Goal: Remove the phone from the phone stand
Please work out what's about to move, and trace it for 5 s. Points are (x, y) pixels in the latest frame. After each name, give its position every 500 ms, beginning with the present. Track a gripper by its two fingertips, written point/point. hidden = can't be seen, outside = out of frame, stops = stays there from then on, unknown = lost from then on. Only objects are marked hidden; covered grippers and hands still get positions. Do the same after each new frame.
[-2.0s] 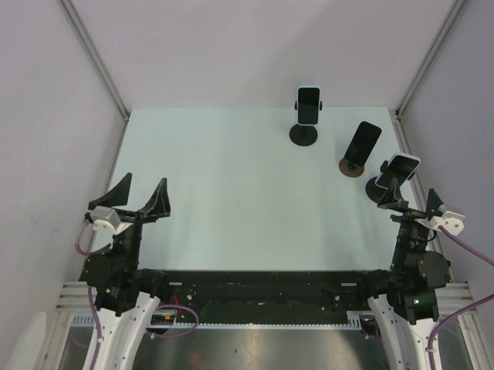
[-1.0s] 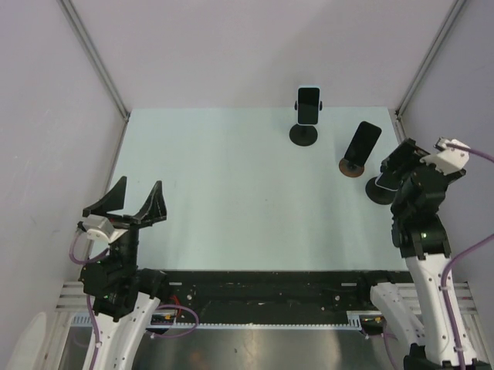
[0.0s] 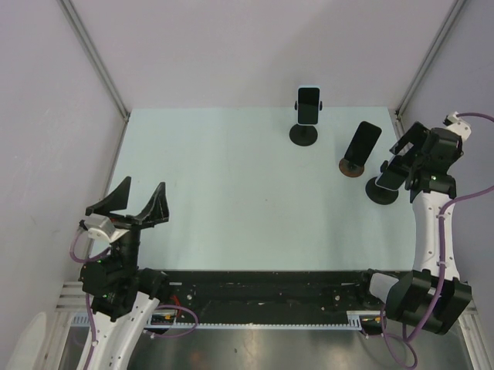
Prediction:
phone in lavender case: (398, 171) (398, 171) (398, 171) (379, 180) (319, 186) (276, 192) (271, 191) stops
black clamp phone stand: (387, 183) (387, 183) (387, 183) (369, 192) (310, 197) (267, 202) (262, 203) stops
robot's left gripper: (130, 176)/(162, 181) (131, 176)/(163, 181) (131, 176)/(163, 181) (132, 176)/(164, 181) (138, 174)/(169, 180) (143, 172)/(174, 179) (148, 171)/(178, 178) (183, 169)/(208, 177) (204, 182)/(225, 192) (214, 188)/(235, 199) (216, 187)/(237, 198)
robot's right gripper: (401, 144)/(427, 161) (394, 148)/(420, 163) (392, 156)/(414, 168) (374, 163)/(398, 172) (307, 175)/(330, 171) (258, 184)/(277, 172) (250, 187)/(271, 172) (255, 183)/(278, 164) (271, 193)/(293, 176) (266, 185)/(287, 168) (261, 187)/(279, 168)

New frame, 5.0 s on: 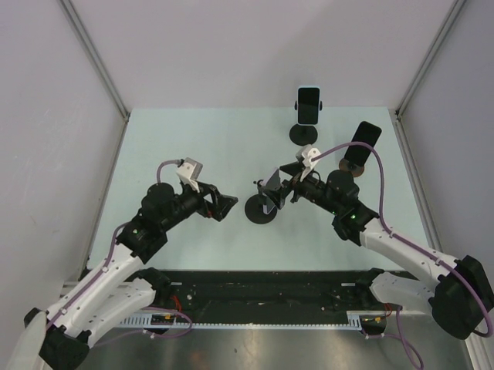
phone in lavender case: (271, 191) (271, 191) (271, 191) (271, 192) (271, 194) (270, 195) (270, 196) (269, 203) (266, 206) stops
black clamp phone stand: (262, 203) (262, 203) (262, 203) (262, 203) (262, 205) (262, 207) (262, 207) (260, 214) stops
robot's left gripper: (216, 187)/(237, 198) (218, 185)/(239, 197) (222, 188)/(241, 200) (231, 196)/(249, 209) (244, 195)/(262, 210) (253, 197)/(266, 206) (263, 201)/(265, 203) (262, 208)/(264, 211) (256, 210)/(259, 212) stops
robot's right gripper: (261, 187)/(279, 167) (264, 185)/(282, 165) (257, 190)/(275, 170) (258, 190)/(273, 174) (258, 193)/(274, 177) (257, 194)/(273, 178) (256, 195)/(273, 179) (260, 201)/(274, 185) (263, 202)/(273, 186) (255, 202)/(272, 181) (252, 196)/(273, 178)

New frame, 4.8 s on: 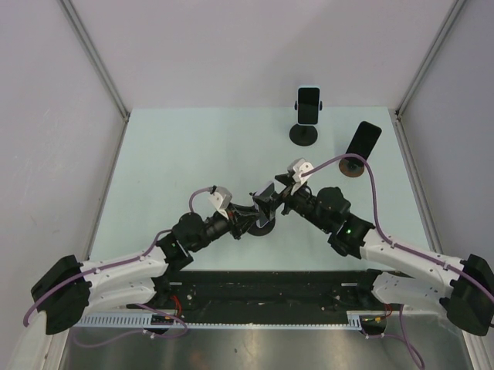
phone in lavender case: (265, 205) (265, 205) (265, 205) (266, 205) (268, 206) (265, 211) (261, 215) (258, 214) (256, 210) stops
black clamp phone stand: (259, 215) (259, 215) (259, 215) (258, 217) (257, 220) (255, 226) (252, 231) (249, 231) (246, 229) stops
robot's left gripper: (257, 210)/(260, 213) (258, 210)/(261, 212) (257, 210)/(259, 212) (257, 212)/(259, 215) (249, 207)/(254, 212) (240, 207)/(255, 223) (249, 211)/(259, 224) (253, 216)/(258, 222) (248, 212)/(254, 216) stops
robot's right gripper: (253, 196)/(274, 177) (246, 200)/(268, 182) (248, 196)/(266, 182) (250, 200)/(263, 184) (253, 204)/(263, 186) (251, 213)/(255, 192) (247, 223)/(246, 201) (248, 222)/(253, 195) (247, 209)/(265, 185) (242, 204)/(260, 190) (242, 198)/(253, 190)

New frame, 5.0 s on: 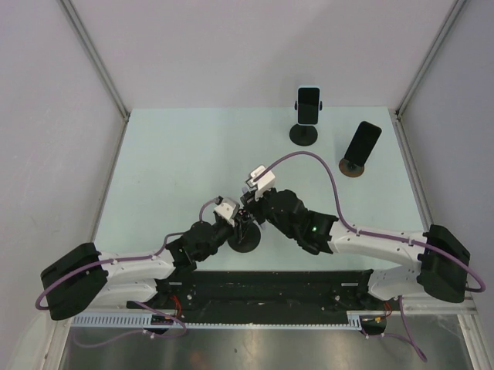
robot's left gripper: (248, 212)/(254, 217) (249, 215)/(255, 220) (248, 216)/(254, 221) (245, 216)/(251, 220) (238, 206)/(257, 221) (241, 202)/(256, 214) (249, 209)/(255, 213) (252, 214)/(258, 218) (246, 213)/(252, 217) (242, 210)/(249, 214) (240, 208)/(247, 212)
robot's right gripper: (243, 198)/(251, 192) (247, 200)/(250, 199) (249, 198)/(252, 196) (248, 196)/(250, 194) (247, 194)/(249, 192) (244, 197)/(245, 195) (245, 198)/(247, 196) (254, 205)/(256, 203) (253, 201)/(255, 199) (248, 196)/(251, 195) (247, 192)/(249, 191)

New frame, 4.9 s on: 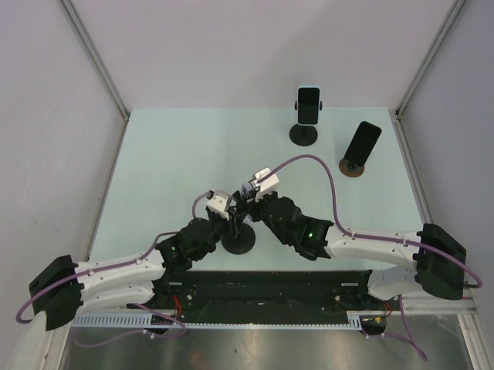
phone in lavender case: (252, 203) (252, 202) (261, 193) (274, 178) (284, 180) (293, 182) (296, 185) (298, 189) (297, 191) (295, 193) (294, 195)
black clamp phone stand: (240, 226) (239, 226) (239, 226) (239, 227) (234, 210) (228, 192) (205, 174) (171, 157) (155, 148) stops
robot's left gripper: (240, 208)/(247, 212) (237, 209)/(244, 212) (237, 211)/(244, 214) (234, 211)/(241, 214) (234, 201)/(241, 204) (230, 177)/(237, 180) (198, 153)/(205, 154) (151, 139)/(158, 137) (142, 132)/(149, 131) (135, 134)/(158, 130) (152, 125)/(179, 118)
robot's right gripper: (247, 192)/(249, 191) (247, 191)/(250, 190) (249, 188)/(252, 187) (278, 171)/(281, 170) (283, 170)/(285, 169) (291, 171)/(294, 170) (296, 174)/(299, 173) (296, 179)/(299, 178) (294, 183)/(297, 181) (292, 184)/(295, 183) (290, 186)/(293, 185)

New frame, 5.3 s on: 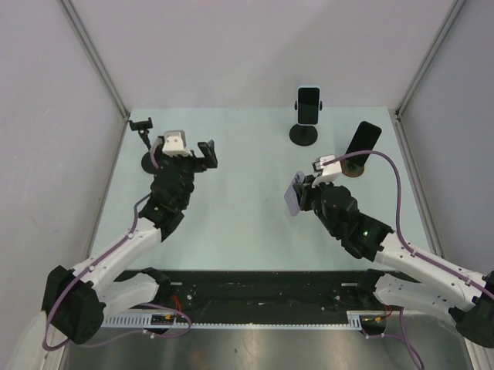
phone in lavender case: (296, 194) (299, 196) (298, 196) (290, 197) (286, 200) (279, 199) (271, 192) (271, 194) (272, 196) (273, 185) (274, 174)
robot's left gripper: (183, 142)/(212, 140) (244, 170)/(270, 185) (275, 202)/(295, 225) (277, 198)/(299, 216) (283, 204)/(284, 205) (278, 208)/(280, 209) (273, 199)/(274, 200) (275, 203)/(277, 204) (274, 203)/(276, 204) (258, 198)/(275, 209) (215, 179)/(239, 183)
robot's right gripper: (295, 183)/(298, 183) (301, 185)/(303, 185) (300, 185)/(302, 185) (290, 190)/(293, 190) (284, 189)/(293, 190) (287, 173)/(310, 175) (275, 183)/(299, 175) (258, 192)/(281, 182) (261, 190)/(279, 183) (262, 188)/(282, 181) (266, 165)/(285, 163)

